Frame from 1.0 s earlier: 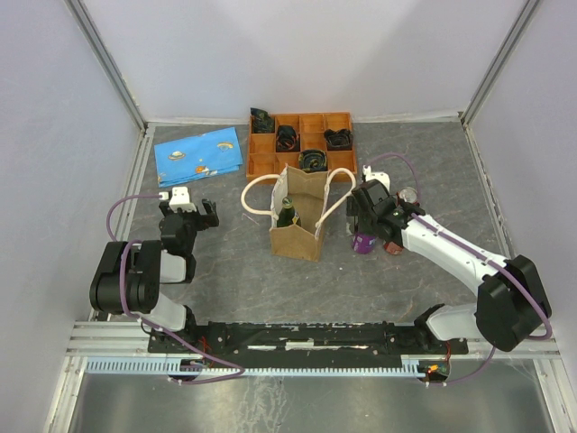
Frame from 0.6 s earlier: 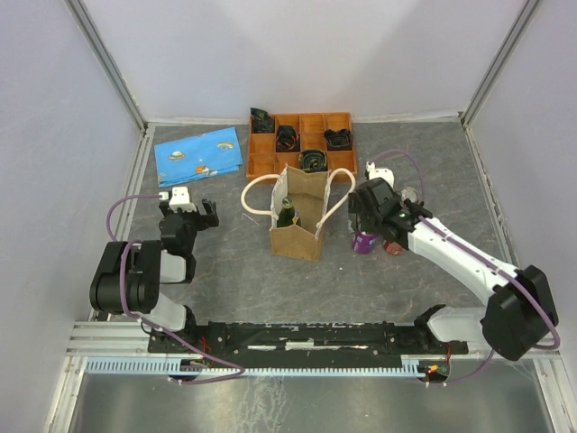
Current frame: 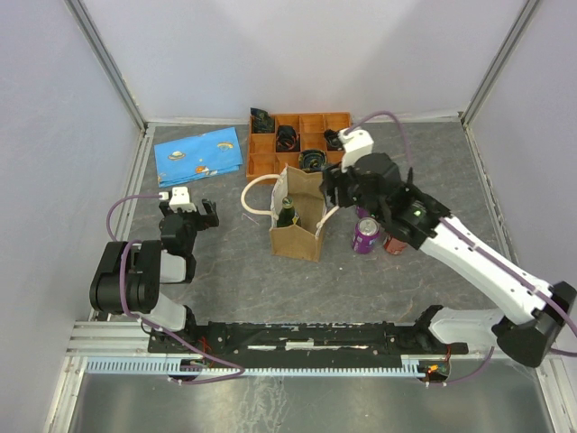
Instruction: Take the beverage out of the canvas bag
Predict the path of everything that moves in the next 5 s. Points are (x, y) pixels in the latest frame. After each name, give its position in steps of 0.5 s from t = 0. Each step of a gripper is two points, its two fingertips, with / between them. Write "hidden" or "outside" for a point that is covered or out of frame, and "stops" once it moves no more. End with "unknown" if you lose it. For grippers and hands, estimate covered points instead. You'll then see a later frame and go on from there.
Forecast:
green glass bottle: (288, 216) (288, 216) (288, 216) (288, 216) (282, 211) (275, 209) (273, 201) (286, 176) (344, 151) (380, 194) (361, 194)
brown canvas bag: (298, 214) (298, 214) (298, 214) (298, 214) (293, 211) (284, 209) stops
robot's right gripper: (320, 186)/(342, 177) (284, 208)/(304, 193) (278, 208)/(297, 195) (281, 203)/(288, 198) (272, 199)/(279, 193) (262, 198)/(268, 191) (262, 190)/(269, 183) (270, 164)/(278, 156) (355, 124)/(367, 119) (377, 145)/(389, 143) (352, 162)/(363, 158)

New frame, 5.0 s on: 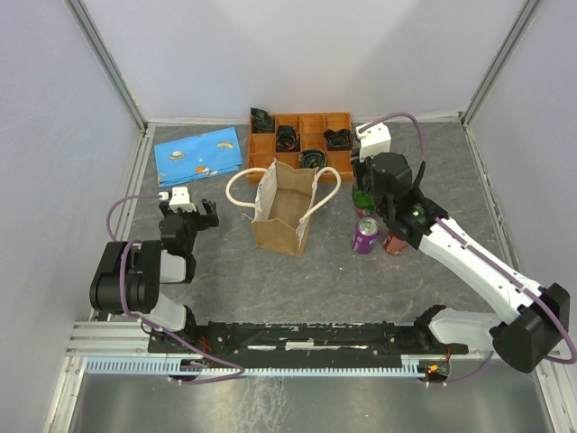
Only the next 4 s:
green glass bottle: (362, 194) (347, 199) (342, 207) stops
robot's right gripper: (356, 160)/(367, 157) (338, 169)/(348, 166) (337, 183)/(347, 180) (333, 181)/(342, 178) (333, 182)/(343, 179) (332, 178)/(362, 170) (390, 150)/(425, 153) (490, 168)/(519, 190) (476, 186)/(503, 208)

